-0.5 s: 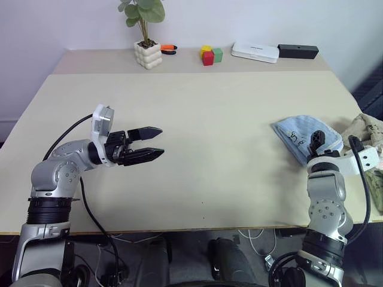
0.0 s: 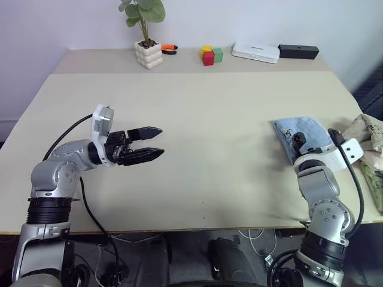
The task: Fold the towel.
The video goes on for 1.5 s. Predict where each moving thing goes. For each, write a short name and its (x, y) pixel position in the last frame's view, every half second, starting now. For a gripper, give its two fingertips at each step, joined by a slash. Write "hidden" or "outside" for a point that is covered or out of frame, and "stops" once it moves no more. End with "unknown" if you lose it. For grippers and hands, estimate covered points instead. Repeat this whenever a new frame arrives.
left gripper: (165, 151)/(163, 131) (165, 151)/(163, 131) (166, 148)/(163, 128) (155, 155)/(148, 133)
right gripper: (296, 151)/(300, 152) (317, 160)/(353, 152) (260, 74)/(293, 70) (214, 144)/(226, 118)

